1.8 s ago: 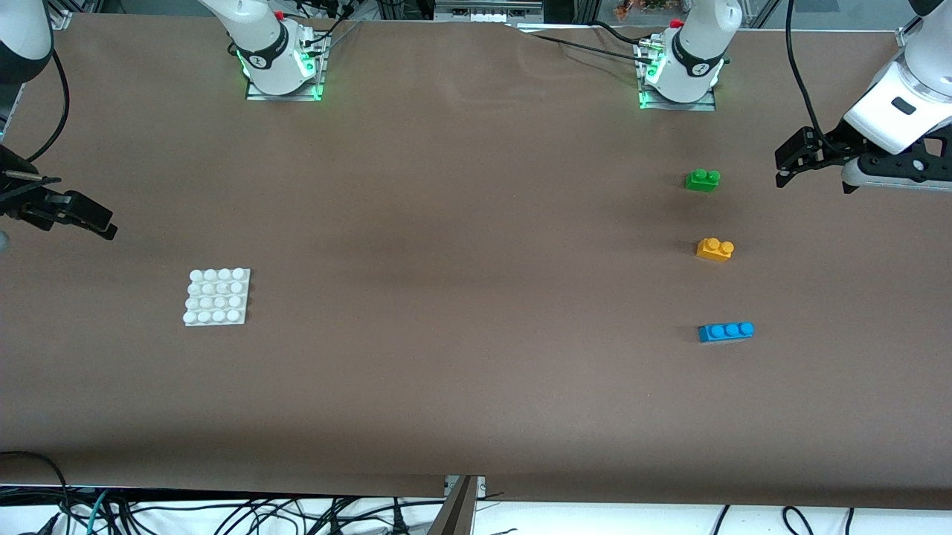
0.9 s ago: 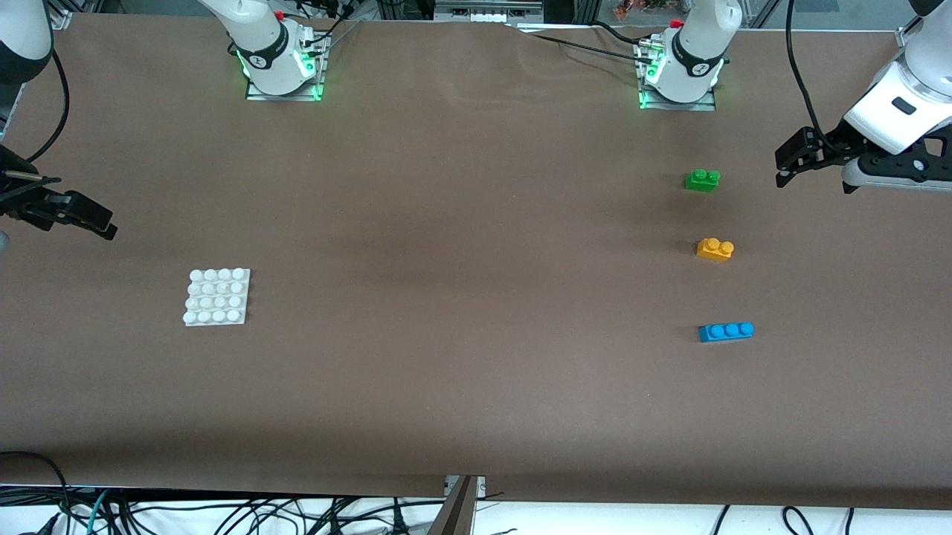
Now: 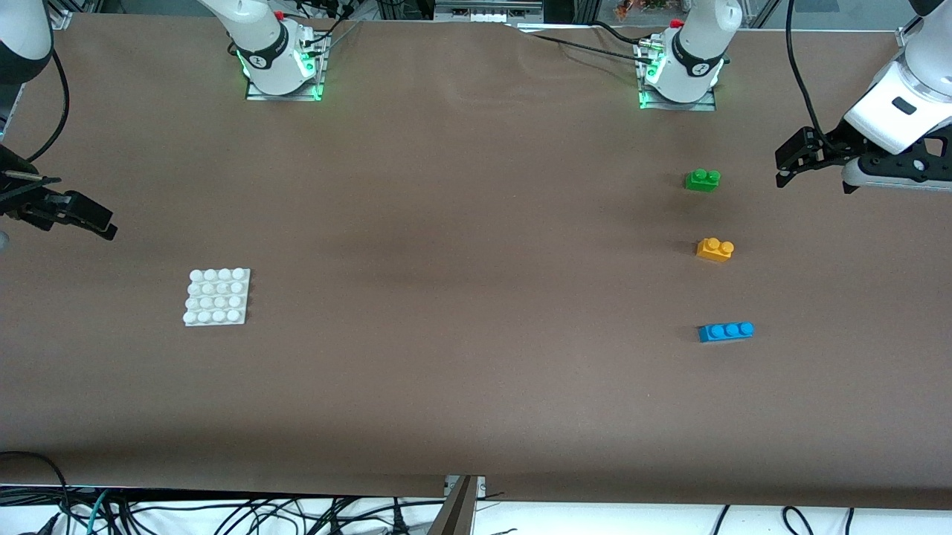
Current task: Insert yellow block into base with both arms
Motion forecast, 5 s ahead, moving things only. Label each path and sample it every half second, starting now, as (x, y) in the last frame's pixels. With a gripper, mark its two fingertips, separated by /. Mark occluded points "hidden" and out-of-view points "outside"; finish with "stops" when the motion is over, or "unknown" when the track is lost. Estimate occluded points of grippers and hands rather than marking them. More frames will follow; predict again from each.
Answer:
robot's right gripper: (53, 225)/(110, 234) (53, 225)/(110, 234) (52, 225)/(109, 234) (57, 227)/(114, 235) (81, 238)/(136, 245) (116, 256)/(164, 264) (151, 286)/(193, 291) (169, 290)/(209, 294) (178, 287)/(217, 290) (187, 290)/(225, 291) (188, 291)/(227, 291)

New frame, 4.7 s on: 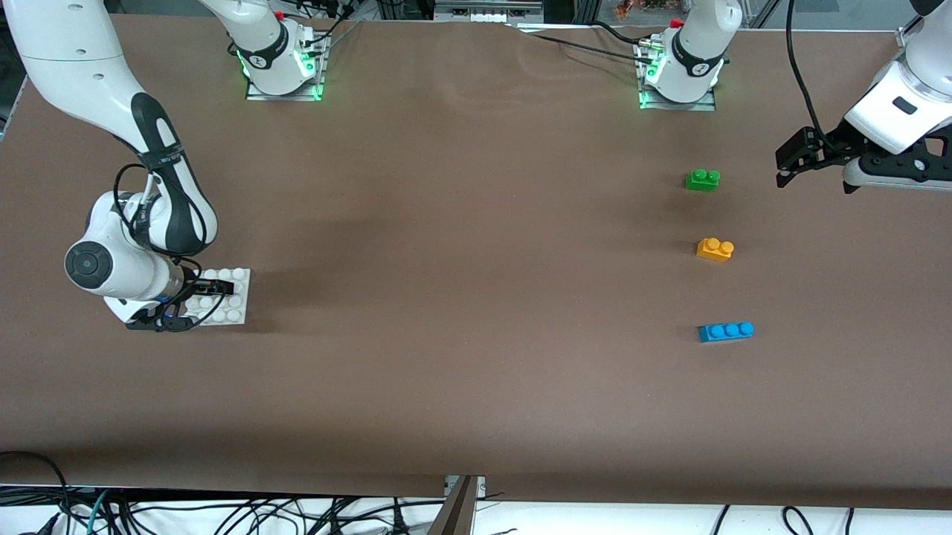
white studded base plate: (217, 296) (226, 298) (236, 300) (252, 302) (288, 302) (335, 299) (388, 292) (425, 285) (458, 277) (472, 271) (476, 269)
robot's right gripper: (188, 290)/(227, 291) (188, 292)/(227, 291) (197, 297)/(236, 295) (228, 302)/(266, 299) (262, 300)/(300, 300) (310, 297)/(349, 297) (362, 291)/(401, 290) (401, 282)/(439, 283) (435, 273)/(473, 275) (451, 266)/(489, 267) (458, 270)/(497, 270)

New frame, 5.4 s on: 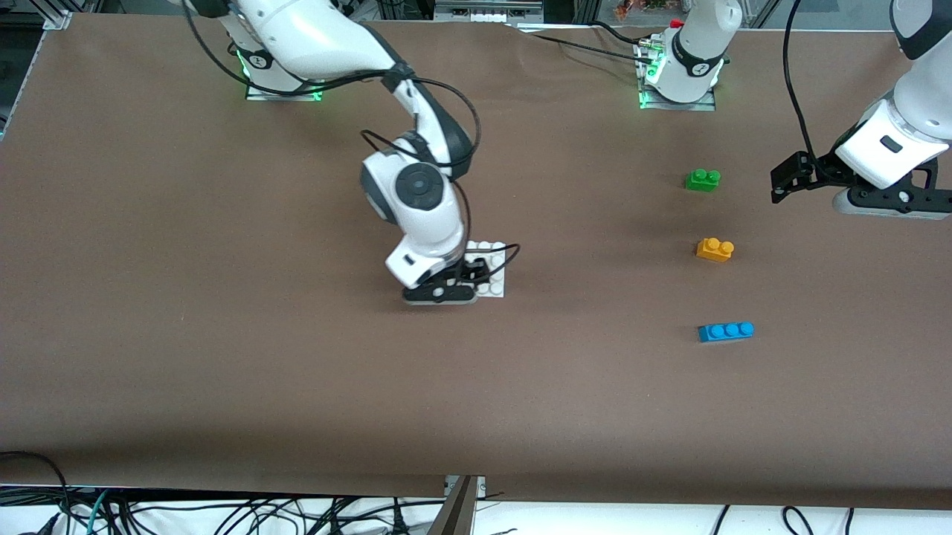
yellow block: (716, 250) (716, 250) (716, 250) (716, 250) (716, 250) (716, 250) (713, 250) (714, 251) (670, 252) (569, 252) hidden
robot's left gripper: (775, 197)/(834, 201) (770, 211)/(825, 214) (736, 238)/(784, 243) (715, 241)/(756, 248) (708, 237)/(747, 245) (697, 244)/(734, 252) (701, 246)/(727, 252) (703, 248)/(729, 254) (670, 249)/(698, 255) (553, 246)/(583, 248) (480, 252)/(508, 249)
robot's right gripper: (433, 286)/(475, 286) (302, 307)/(353, 311) (207, 301)/(261, 309) (94, 264)/(151, 274) (42, 227)/(97, 234) (39, 211)/(97, 216) (21, 204)/(79, 210) stops

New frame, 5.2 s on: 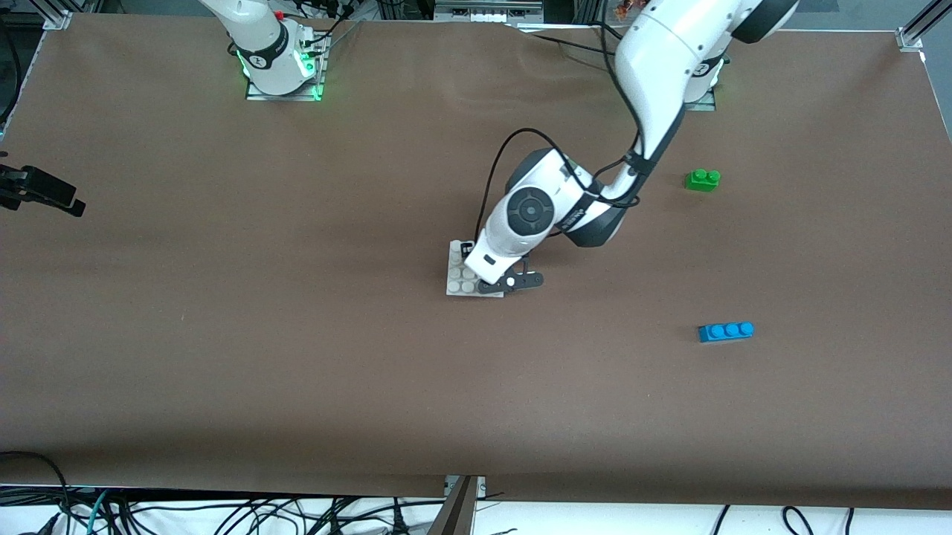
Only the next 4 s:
robot's left gripper: (473, 257)/(501, 254) (463, 260)/(491, 256) (462, 258)/(489, 254) (462, 258)/(489, 254) (459, 256)/(491, 252) (459, 257)/(491, 253) (469, 248)/(511, 242) (595, 250)/(644, 242) (728, 217)/(783, 211)

